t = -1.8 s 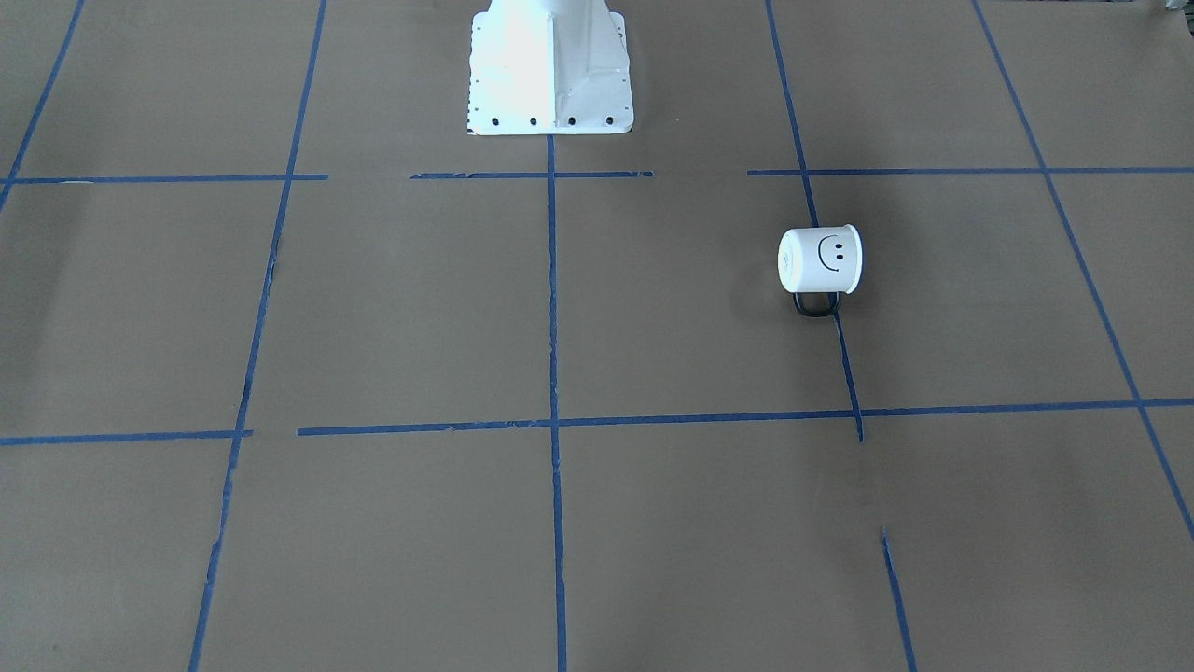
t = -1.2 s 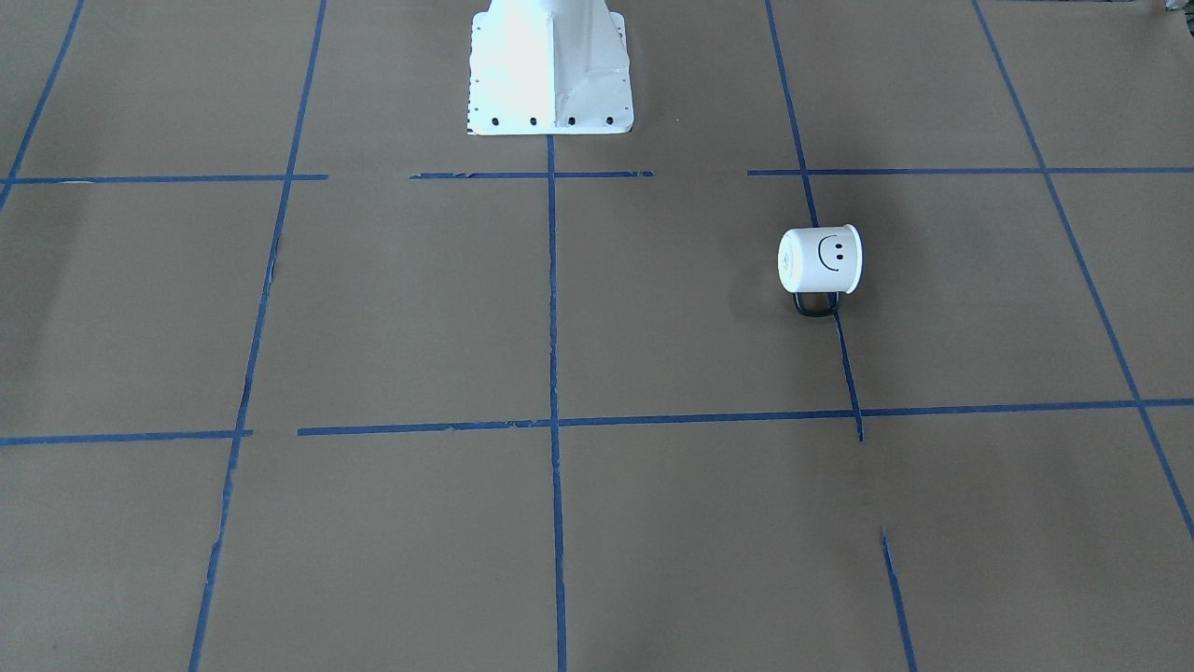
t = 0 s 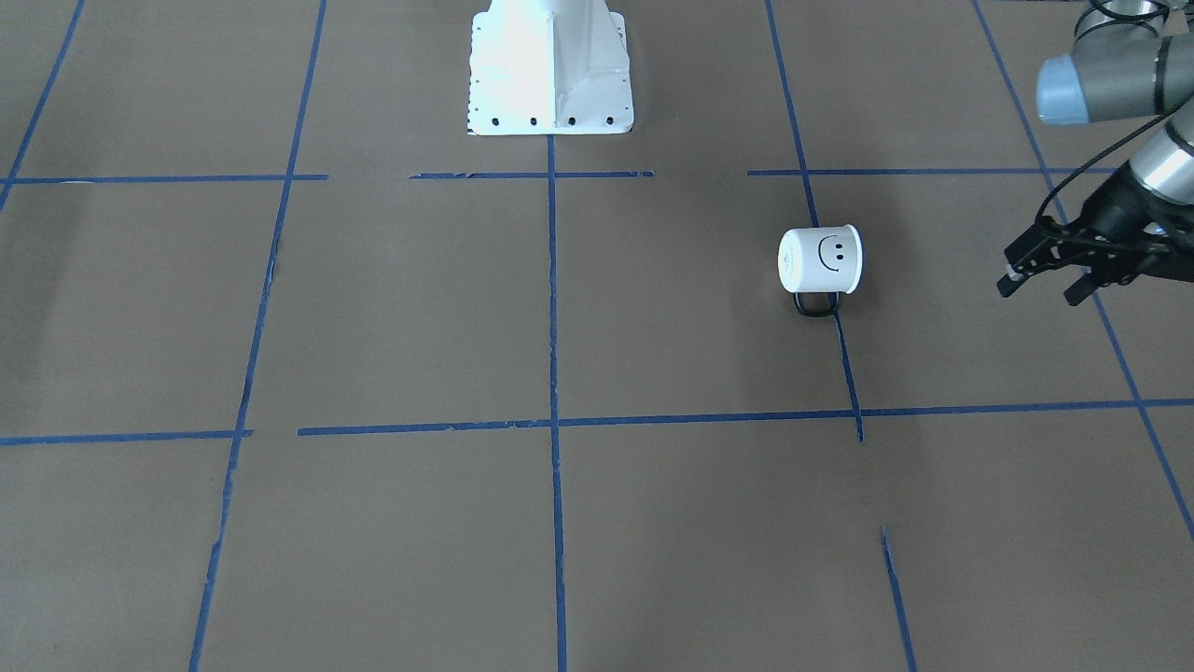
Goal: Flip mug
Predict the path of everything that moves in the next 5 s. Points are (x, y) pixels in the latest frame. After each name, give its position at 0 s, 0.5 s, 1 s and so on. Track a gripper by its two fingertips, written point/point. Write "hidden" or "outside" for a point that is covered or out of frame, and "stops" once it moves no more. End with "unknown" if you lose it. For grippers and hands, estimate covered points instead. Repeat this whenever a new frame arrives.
white smiley mug: (819, 263) (819, 263) (819, 263) (819, 263) (819, 263) (817, 259) (814, 255) (758, 268) (684, 288) (611, 307) (586, 306)
robot's left gripper: (1069, 302)/(1006, 292) (968, 268)/(920, 261) (923, 254)/(882, 244) (885, 260)/(853, 243) (865, 266)/(837, 247) (848, 273)/(822, 254) (805, 247)/(796, 239) (751, 227)/(749, 226) (670, 277)/(668, 277) (575, 309)/(572, 310) (507, 334)/(504, 336)

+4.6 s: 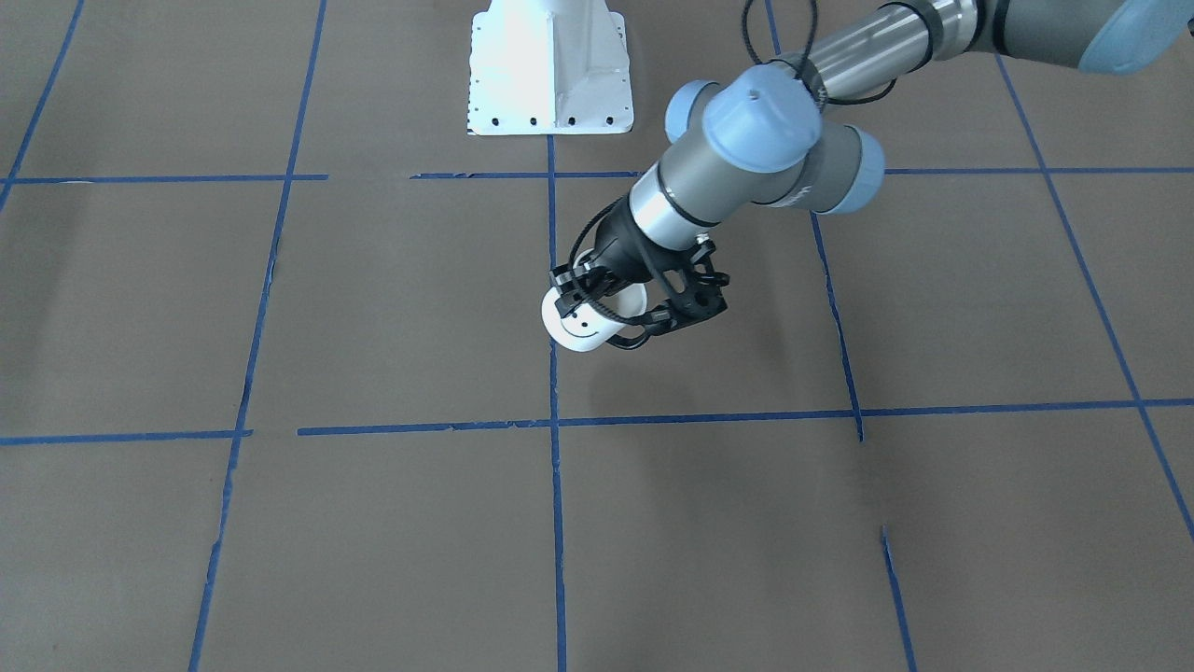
white smiley mug: (593, 312) (584, 305) (574, 298) (564, 295) (554, 299) stops
robot's left gripper: (552, 316)/(548, 317) (510, 331)/(507, 332) (517, 309)/(514, 311) (530, 308)/(526, 310) (551, 287)/(498, 307) (602, 251)/(535, 260) (837, 284)/(765, 275) (1139, 296)/(1056, 281) outside outside outside

